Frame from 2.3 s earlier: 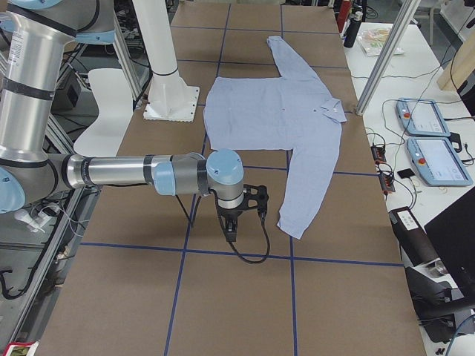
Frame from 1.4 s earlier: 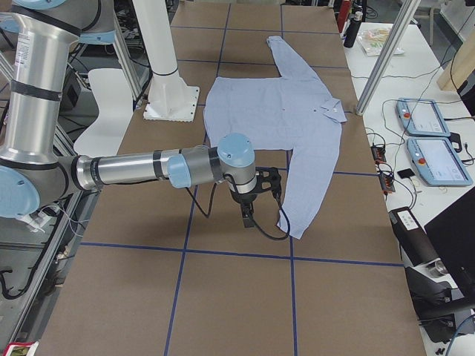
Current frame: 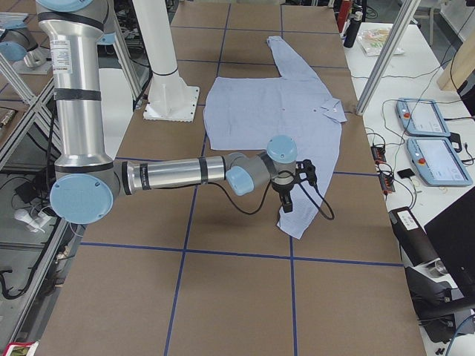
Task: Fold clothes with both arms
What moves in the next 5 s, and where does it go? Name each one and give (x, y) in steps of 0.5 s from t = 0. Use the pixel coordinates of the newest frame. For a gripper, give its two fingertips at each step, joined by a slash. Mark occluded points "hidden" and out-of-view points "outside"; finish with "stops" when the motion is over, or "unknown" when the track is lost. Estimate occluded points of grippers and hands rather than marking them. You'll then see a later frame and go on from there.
light blue long-sleeved shirt: (284, 123) (284, 123) (284, 123) (284, 123) (284, 123) (283, 121) (282, 117) (279, 113) (277, 109) stops
robot's right gripper: (280, 186)/(286, 207) (288, 202)/(291, 221) (286, 211)/(287, 227) (283, 215)/(284, 229) (283, 219)/(283, 223) (288, 205)/(288, 207) (304, 162)/(304, 163) (306, 116)/(306, 117) (300, 93)/(300, 94) (293, 89)/(293, 89) (292, 85)/(292, 86)

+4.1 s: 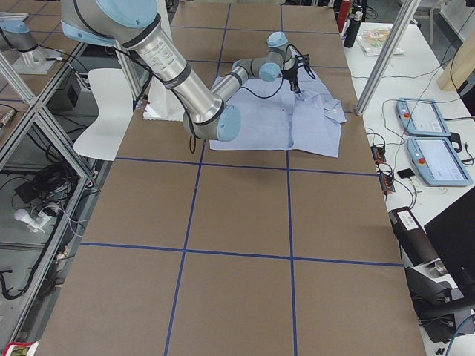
robot's left gripper: outside outside outside outside outside outside outside/(278, 3) (278, 18)/(277, 23) (275, 30)/(274, 35) (273, 35)/(273, 40) (273, 38)/(272, 41)
robot's right gripper: (298, 92)/(298, 93) (292, 88)/(292, 88) (292, 83)/(292, 85) (293, 72)/(293, 82) (301, 74)/(302, 85) (302, 98)/(306, 111) (285, 128)/(292, 144) (276, 146)/(284, 164) stops

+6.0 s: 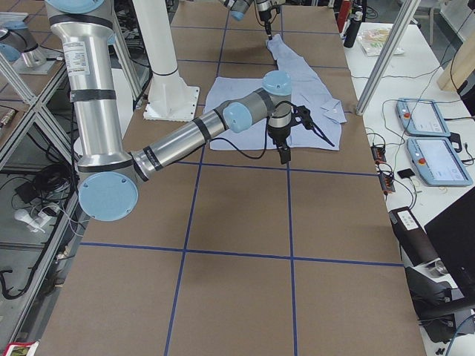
robot's left gripper: (272, 40)/(272, 40) (276, 40)/(276, 40) (290, 42)/(290, 42) (291, 60)/(291, 60) (296, 72)/(296, 72) (290, 83)/(290, 83) (281, 98)/(281, 98) (269, 103)/(272, 107) (263, 93)/(265, 100) (252, 73)/(251, 79) (236, 66)/(234, 72)
robot's right gripper: (276, 145)/(284, 163) (276, 146)/(283, 164) (276, 145)/(284, 163) (276, 145)/(284, 163) (276, 145)/(284, 163) (276, 145)/(284, 163) (276, 145)/(284, 163) (275, 143)/(283, 161) (274, 136)/(278, 155) (252, 118)/(252, 136) (227, 114)/(225, 131)

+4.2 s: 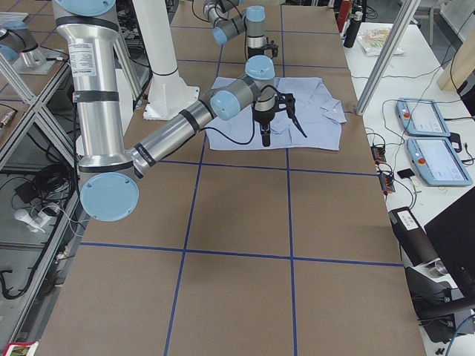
robot's left gripper: (257, 82)/(257, 88) (243, 68)/(242, 74) (230, 66)/(229, 73) (219, 69)/(219, 77) (218, 73)/(218, 81) (219, 76)/(218, 81) (221, 74)/(220, 79) stops
robot's right gripper: (265, 127)/(266, 145) (238, 112)/(236, 129) (220, 122)/(217, 138) (212, 132)/(208, 147) stops

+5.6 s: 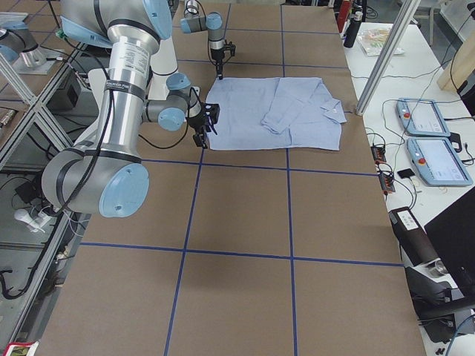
light blue long-sleeved shirt: (273, 113) (273, 114) (272, 114) (272, 114) (272, 114) (272, 114) (272, 114) (272, 114) (272, 114) (268, 111) (260, 105)
robot's left gripper: (222, 79)/(222, 81) (220, 79)/(220, 79) (220, 79)/(220, 79) (220, 79)/(220, 79) (220, 79)/(220, 79) (220, 79)/(220, 79) (220, 79)/(220, 79) (220, 79)/(220, 79) (220, 79)/(220, 79) (220, 79)/(220, 79) (215, 71)/(215, 71)
robot's right gripper: (210, 133)/(206, 148) (210, 133)/(207, 149) (210, 138)/(206, 153) (214, 144)/(212, 151) (215, 144)/(213, 151) (214, 145)/(213, 151) (213, 145)/(212, 151) (213, 146)/(211, 150) (212, 147)/(211, 152) (212, 148)/(212, 148) (211, 134)/(211, 134)

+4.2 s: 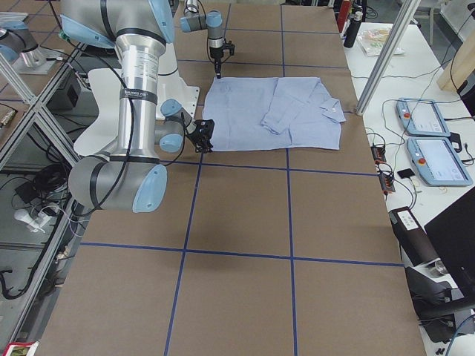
light blue long-sleeved shirt: (272, 114) (264, 108) (256, 102) (253, 100) (257, 102) (270, 105) (272, 105) (273, 105) stops
robot's left gripper: (220, 79)/(220, 79) (219, 78)/(219, 78) (209, 60)/(209, 60) (202, 45)/(202, 45) (234, 56)/(234, 56) (262, 50)/(262, 50) (279, 55)/(279, 55) (286, 61)/(286, 61) (288, 65)/(288, 65) (288, 64)/(288, 64) (290, 56)/(290, 61)
robot's right gripper: (212, 148)/(211, 151) (213, 143)/(213, 143) (205, 124)/(205, 124) (205, 114)/(205, 114) (238, 108)/(238, 108) (271, 95)/(271, 95) (286, 99)/(286, 99) (295, 107)/(295, 107) (299, 115)/(299, 115) (302, 119)/(302, 119) (307, 112)/(305, 118)

